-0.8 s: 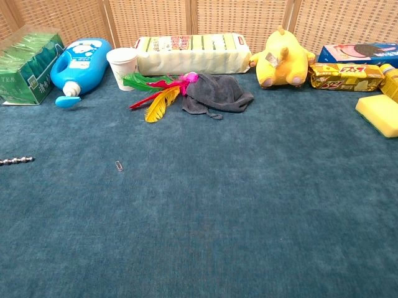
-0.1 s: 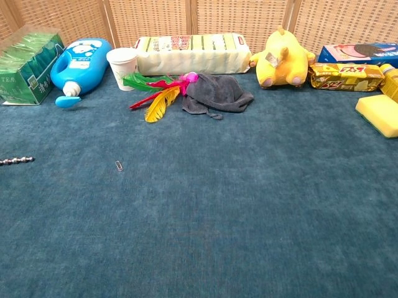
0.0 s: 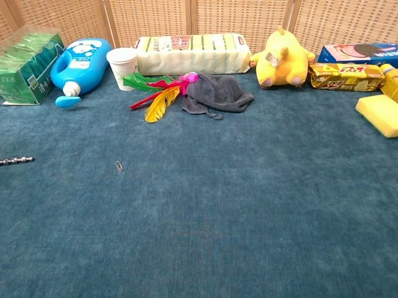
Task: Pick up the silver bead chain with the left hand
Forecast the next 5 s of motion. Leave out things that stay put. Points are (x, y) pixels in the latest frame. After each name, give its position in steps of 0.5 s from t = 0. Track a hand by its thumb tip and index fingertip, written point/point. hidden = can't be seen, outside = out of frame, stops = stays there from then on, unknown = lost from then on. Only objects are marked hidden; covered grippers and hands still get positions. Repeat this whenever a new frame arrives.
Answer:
silver bead chain: (14, 161) (14, 161) (14, 161) (14, 161) (14, 161) (14, 161) (14, 161) (13, 160) (13, 159) (18, 156) (41, 149)
left robot hand: outside outside (17, 163)/(26, 145) (25, 163)/(30, 151) (28, 162)/(32, 152) (30, 162)/(33, 154) (32, 162)/(34, 156) (31, 160)/(34, 156) (29, 158)/(33, 155) (31, 150)/(35, 147) (35, 136)/(40, 132)

